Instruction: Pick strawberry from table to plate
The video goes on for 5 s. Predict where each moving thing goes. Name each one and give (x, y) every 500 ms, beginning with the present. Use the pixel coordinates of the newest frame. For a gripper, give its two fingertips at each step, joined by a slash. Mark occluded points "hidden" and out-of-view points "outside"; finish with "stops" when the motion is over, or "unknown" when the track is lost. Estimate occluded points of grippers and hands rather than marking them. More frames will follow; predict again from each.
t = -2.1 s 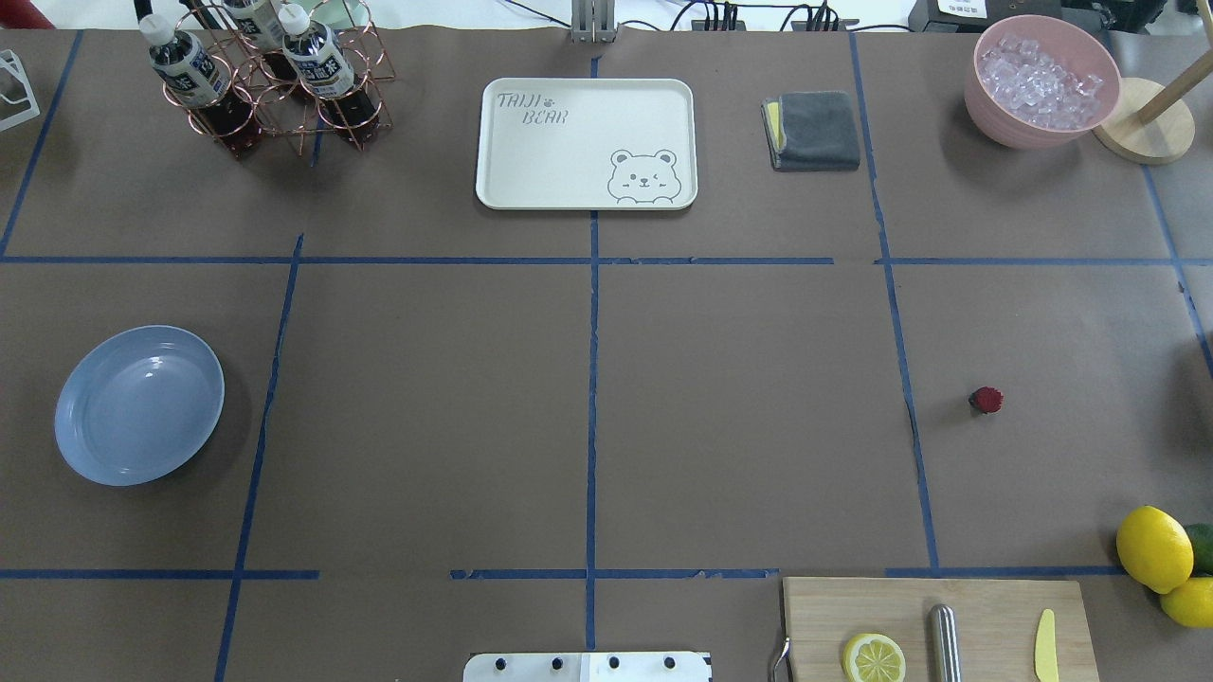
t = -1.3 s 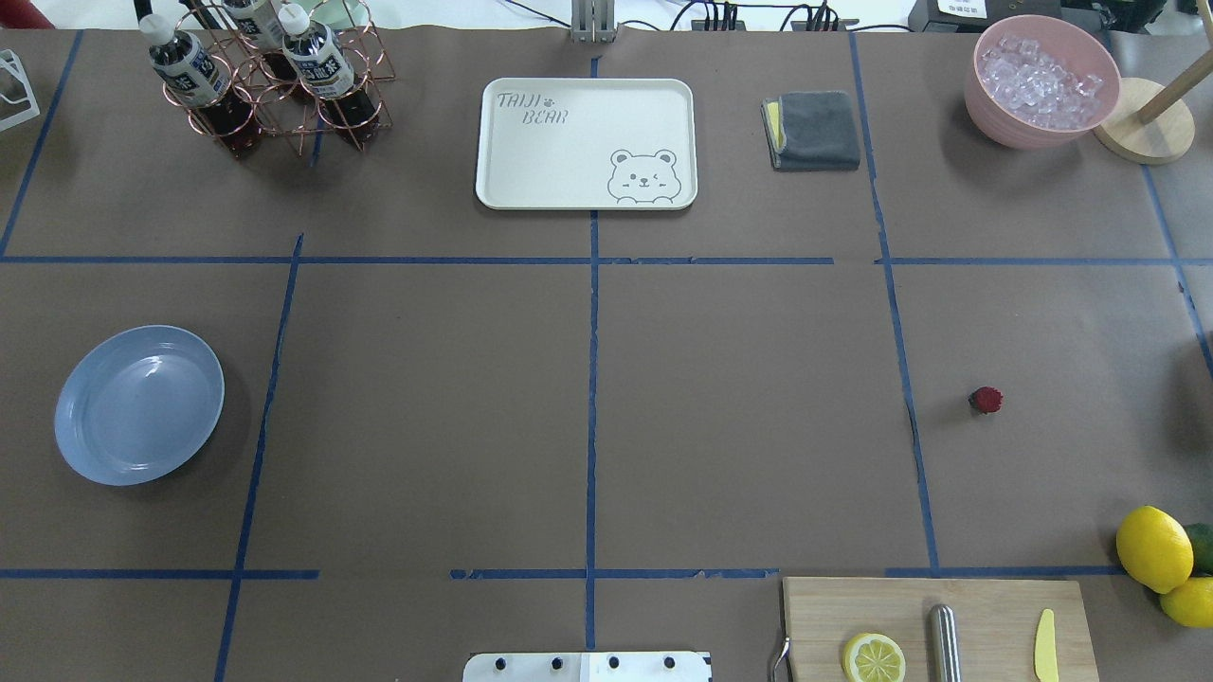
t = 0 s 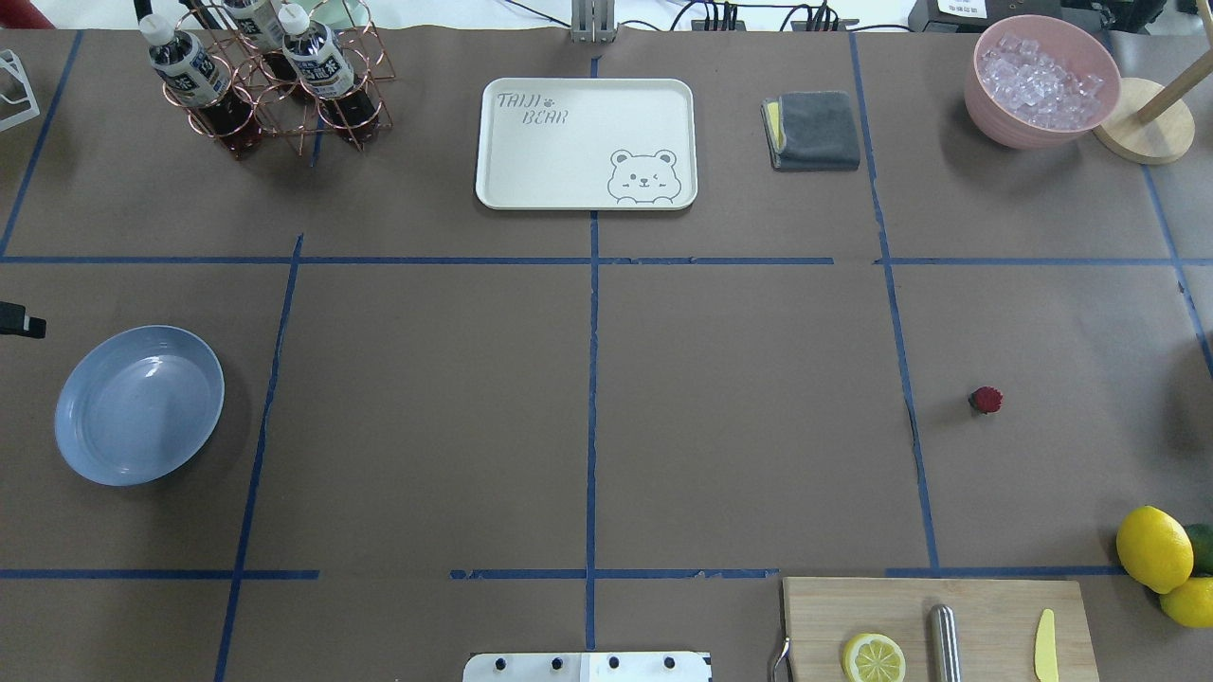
blue plate: (138, 404) (138, 404) (139, 404) (146, 414) (217, 384) (398, 272) (535, 330) (583, 382) (590, 393) stops
robot's left gripper: outside/(51, 345) (40, 389)/(96, 382) (71, 399)/(98, 397) (75, 408)/(82, 408) (89, 385)/(93, 384) (297, 283)/(301, 281) (471, 357)/(475, 355) (510, 405)/(515, 403) (462, 385)/(517, 357) (367, 309)/(440, 282) (263, 214)/(344, 195)
robot's right gripper: outside outside outside outside outside outside outside outside (1187, 202)/outside (1018, 260)/(1086, 261) (969, 334)/(1034, 333)

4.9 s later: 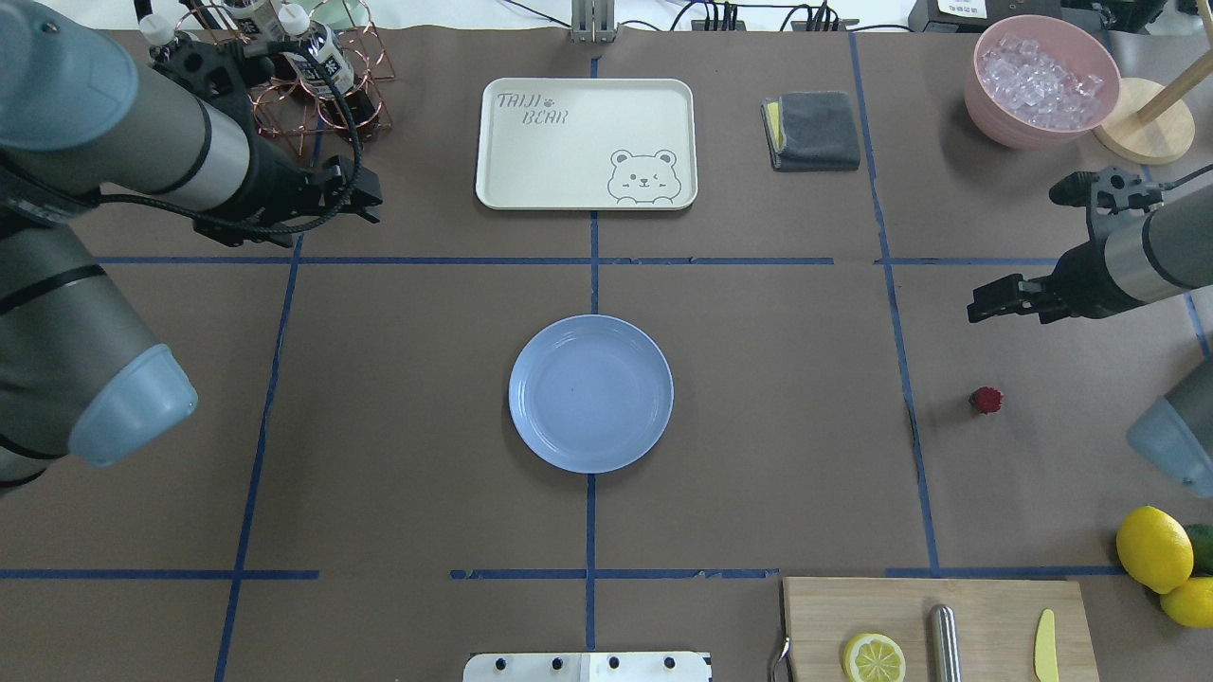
red strawberry: (986, 400) (986, 400) (985, 400) (984, 400) (970, 395) (890, 355) (742, 343) (657, 369) (603, 388) (586, 390) (582, 393)
robot's left gripper: (284, 230)/(363, 209) (243, 200)/(326, 183) (242, 199)/(324, 183) (242, 200)/(324, 183) (244, 201)/(326, 185) (223, 193)/(306, 181) (144, 200)/(230, 207) (72, 213)/(158, 228) (4, 215)/(89, 234) outside/(46, 223) outside/(42, 222)
robot's right gripper: (970, 317)/(1035, 317) (957, 368)/(1022, 363) (953, 388)/(1014, 382) (960, 389)/(999, 385) (959, 384)/(980, 381) (877, 344)/(899, 342) (716, 330)/(739, 331) (621, 366)/(644, 370) (589, 378)/(611, 381) (573, 376)/(595, 380) (572, 381)/(594, 385)

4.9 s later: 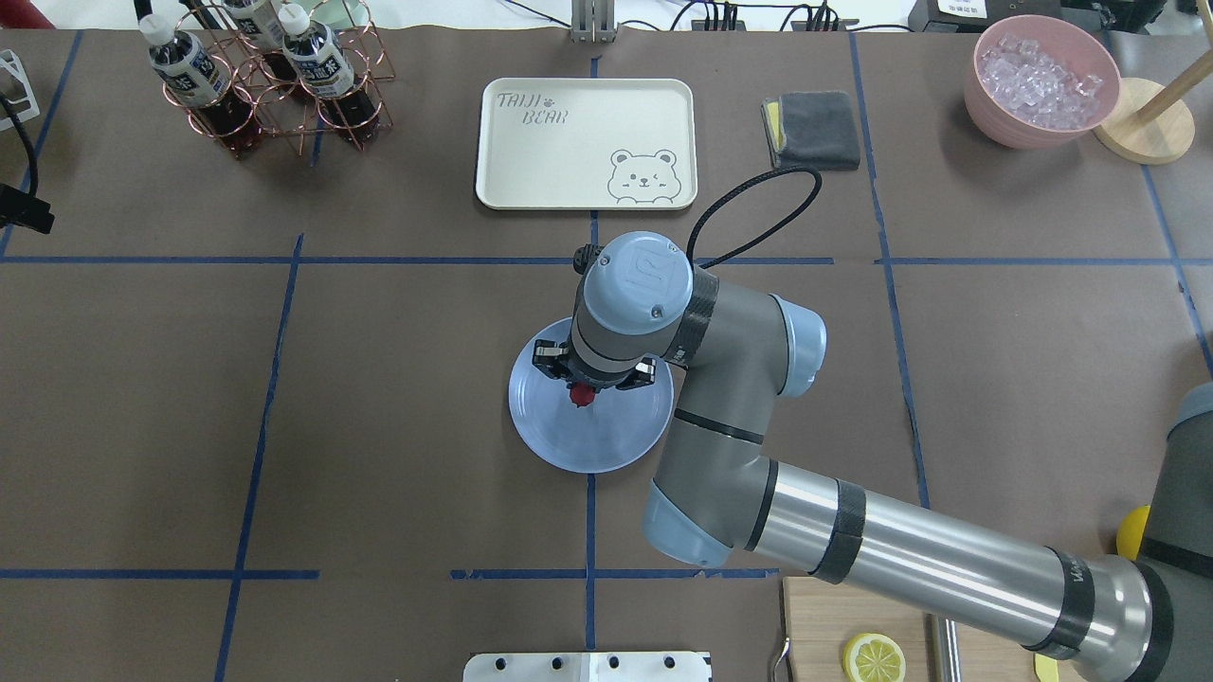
robot's left gripper: outside/(42, 222) outside/(43, 221) outside outside outside outside outside outside outside stops
robot's right gripper: (572, 381)/(594, 384) (559, 378)/(605, 386) (551, 334)/(623, 349) (680, 251)/(757, 261) (900, 224)/(976, 217) (1171, 229)/outside outside outside outside outside outside

